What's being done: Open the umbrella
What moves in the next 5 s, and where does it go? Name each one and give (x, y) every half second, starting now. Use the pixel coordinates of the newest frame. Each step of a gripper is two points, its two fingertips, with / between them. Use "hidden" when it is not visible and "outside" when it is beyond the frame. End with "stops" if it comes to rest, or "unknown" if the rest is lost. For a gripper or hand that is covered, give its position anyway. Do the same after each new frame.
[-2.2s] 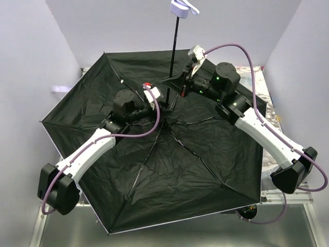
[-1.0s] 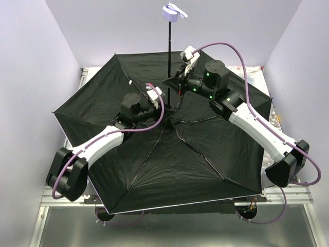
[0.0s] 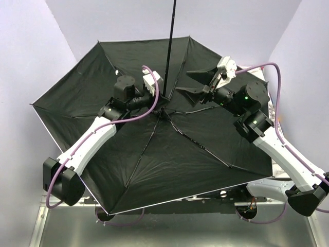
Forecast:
lavender umbrella with black lining: (157, 119) (154, 114) (166, 120) (175, 122) (189, 125) (189, 125) (189, 125) (186, 126) (183, 131) (191, 131) (200, 135)
robot's left gripper: (169, 100)/(170, 101) (168, 93)/(169, 94) (177, 102)/(178, 103) (174, 102)/(177, 110) (141, 73)/(153, 93) (131, 54)/(148, 73) (159, 57)/(165, 69) (157, 40)/(159, 44) (161, 41)/(168, 54) (128, 57)/(138, 75) (144, 52)/(138, 61)
robot's right gripper: (176, 87)/(185, 73) (178, 89)/(184, 79) (169, 90)/(173, 84) (167, 91)/(167, 91) (172, 97)/(172, 97) (173, 94)/(173, 94) (172, 96)/(172, 96) (170, 102)/(170, 102) (168, 100)/(168, 100) (168, 98)/(168, 98) (173, 108)/(173, 108)

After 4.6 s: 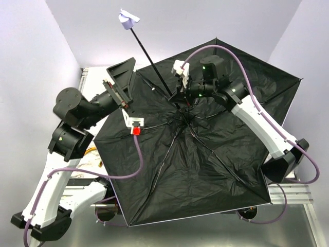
lavender umbrella with black lining: (193, 131) (202, 136) (200, 146) (204, 149) (208, 135) (211, 116) (229, 89) (235, 78) (237, 68) (234, 59) (241, 52)
robot's left gripper: (135, 60)/(136, 72) (142, 47)/(138, 54) (138, 47)/(137, 48) (142, 43)/(142, 44) (137, 38)/(137, 39) (131, 42)/(130, 44) (112, 21)/(113, 23) (125, 51)/(126, 53) (131, 62)/(132, 64) (141, 67)/(142, 69) (154, 78)/(155, 79)
robot's right gripper: (169, 100)/(169, 100) (175, 111)/(175, 111) (175, 120)/(175, 119) (179, 131)/(179, 130) (179, 127)/(182, 116) (167, 67)/(177, 47) (175, 62)/(183, 38) (177, 87)/(182, 67) (179, 62)/(185, 31) (178, 66)/(182, 37) (182, 123)/(188, 106)

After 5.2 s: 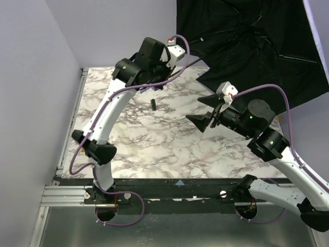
lavender umbrella with black lining: (249, 50) (257, 68) (243, 92) (225, 109) (225, 109) (225, 109) (226, 110) (227, 88) (229, 59) (225, 59) (224, 58)
robot's left gripper: (164, 81)/(166, 83) (175, 88)/(175, 88) (170, 109)/(174, 117) (171, 96)/(177, 113) (166, 89)/(173, 108) (162, 87)/(170, 105) (159, 74)/(169, 91) (126, 51)/(144, 70) (160, 89)/(169, 100) (169, 130)/(171, 132) (175, 126)/(175, 126)
robot's right gripper: (186, 115)/(196, 99) (189, 103)/(204, 92) (200, 123)/(214, 115) (247, 73)/(265, 72) (228, 80)/(241, 74) (222, 91)/(228, 87) (222, 92)/(222, 92) (214, 83)/(214, 83) (198, 76)/(198, 76) (199, 78)/(198, 78) (198, 97)/(200, 77)

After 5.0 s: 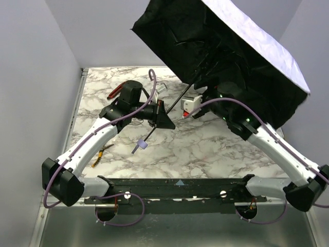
lavender umbrella with black lining: (224, 58) (221, 56) (220, 61) (218, 64) (213, 59) (199, 57) (195, 53) (193, 48) (206, 52) (218, 58) (209, 47)
robot's left gripper: (175, 126)/(175, 127) (174, 125)/(174, 125) (170, 131)/(170, 132) (164, 139)/(165, 139) (162, 137)/(162, 137) (161, 133)/(161, 133) (160, 129)/(160, 129) (159, 120)/(159, 121) (163, 119)/(163, 119) (170, 122)/(170, 123) (169, 115)/(169, 115)
robot's right gripper: (198, 97)/(200, 77) (197, 94)/(199, 79) (190, 81)/(191, 76) (190, 76)/(190, 74) (188, 67)/(188, 66) (184, 60)/(184, 59) (181, 54)/(181, 53) (180, 44)/(180, 43) (193, 51)/(194, 46) (203, 64)/(204, 54) (207, 82)/(212, 67)

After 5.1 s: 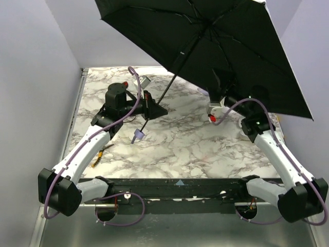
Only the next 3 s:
lavender umbrella with black lining: (208, 45) (213, 44) (218, 46) (204, 58) (192, 72) (183, 84) (180, 88)
robot's left gripper: (168, 112)/(168, 112) (168, 108)/(169, 109) (172, 109)/(172, 110) (161, 107)/(166, 115) (134, 124)/(146, 136) (113, 130)/(130, 137) (105, 127)/(121, 139)
robot's right gripper: (206, 87)/(212, 70) (193, 82)/(203, 70) (176, 68)/(182, 63) (178, 65)/(178, 65) (181, 81)/(181, 81) (179, 93)/(179, 93) (176, 107)/(187, 104)

